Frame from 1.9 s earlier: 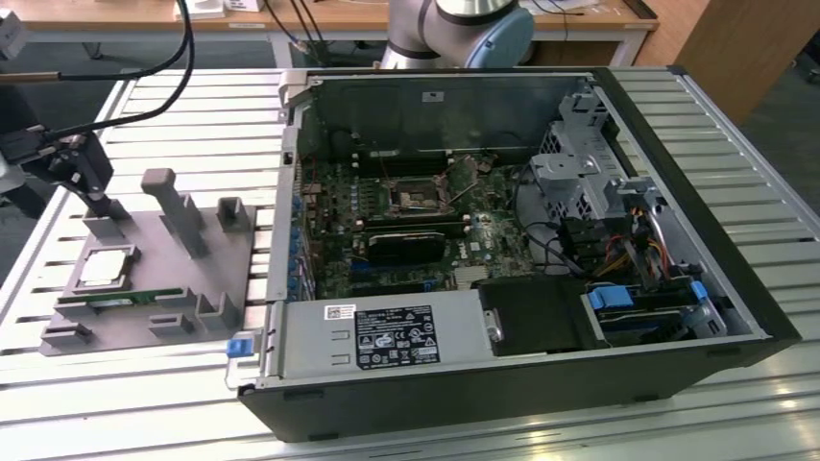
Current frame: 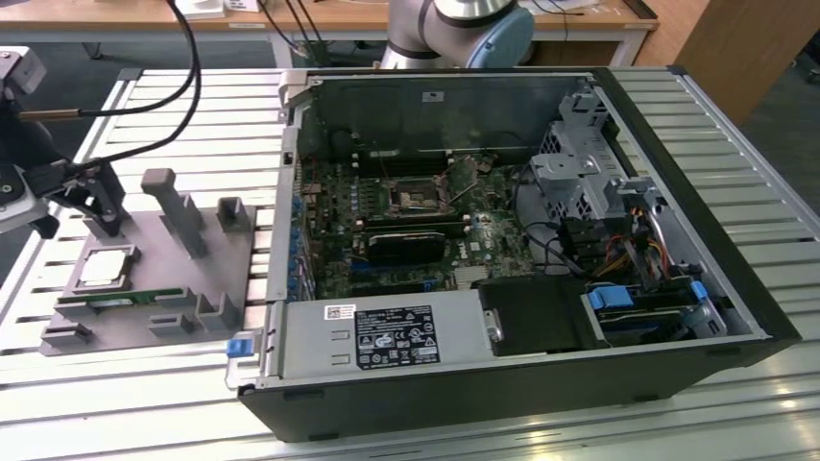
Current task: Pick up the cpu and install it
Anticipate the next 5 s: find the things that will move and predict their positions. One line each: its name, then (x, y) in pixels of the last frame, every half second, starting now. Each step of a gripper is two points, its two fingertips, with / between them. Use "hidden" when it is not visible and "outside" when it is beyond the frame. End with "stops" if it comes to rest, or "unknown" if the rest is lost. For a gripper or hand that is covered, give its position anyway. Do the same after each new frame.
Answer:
gripper: (114, 238)/(56, 241) (116, 242)/(59, 244) (117, 246)/(60, 248) (119, 248)/(62, 251) (120, 250)/(64, 253) (122, 252)/(65, 254) (123, 253)/(67, 256) (124, 254)/(68, 257) (126, 257)/(71, 260) stops

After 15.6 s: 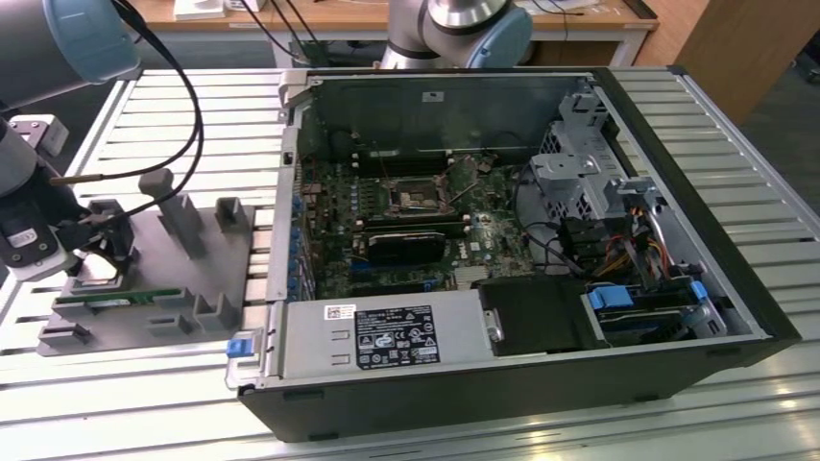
silver square CPU: (100, 266) (100, 266) (99, 266) (99, 266) (99, 266) (97, 265) (91, 261) (82, 254) (73, 246) (67, 239) (61, 233)
gripper: (122, 276)/(82, 278) (123, 274)/(78, 277) (123, 274)/(78, 277) (122, 275)/(79, 277) (120, 275)/(82, 278) (119, 274)/(82, 277) (115, 270)/(77, 272) (109, 263)/(70, 265) (102, 255)/(62, 258) (95, 248)/(54, 250) (90, 242)/(48, 244)

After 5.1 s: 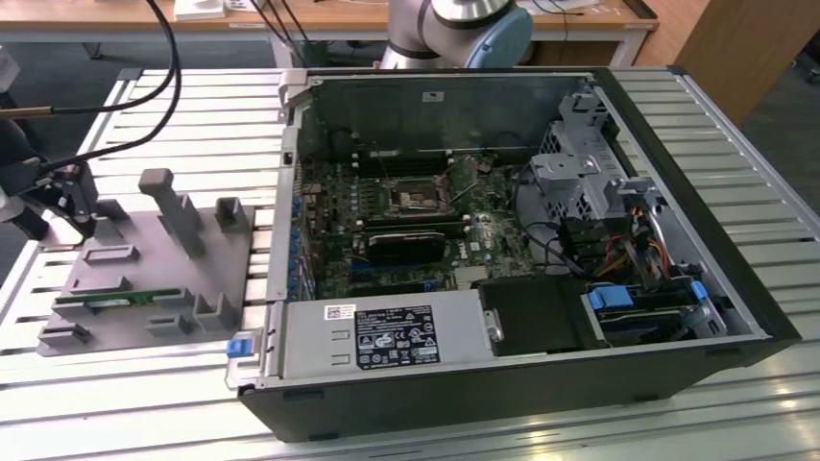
silver square CPU: (60, 232) (57, 228) (52, 224) (47, 219) (43, 213) (40, 209) (36, 206) (32, 202) (28, 197) (24, 193) (20, 189)
gripper: (89, 241)/(47, 243) (85, 236)/(42, 239) (80, 232)/(37, 234) (75, 226)/(31, 229) (71, 222)/(27, 224) (70, 218)/(25, 220) (67, 215)/(22, 217) (64, 211)/(18, 213) (60, 206)/(14, 209) (57, 203)/(10, 205) (54, 199)/(6, 201)

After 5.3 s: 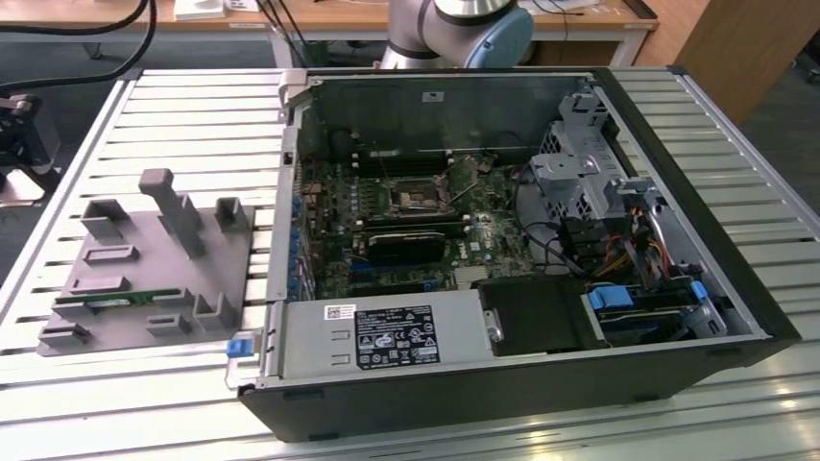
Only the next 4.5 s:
silver square CPU: (18, 187) (12, 178) (7, 168) (1, 159) (0, 152) (0, 146) (0, 141) (12, 140) (23, 139) (35, 138)
gripper: (51, 195)/(3, 197) (45, 188)/outside (39, 179)/outside (32, 170)/outside (26, 162)/outside (20, 153)/outside (22, 150)/outside (38, 149)/outside (54, 148)/(2, 150) (68, 148)/(17, 149)

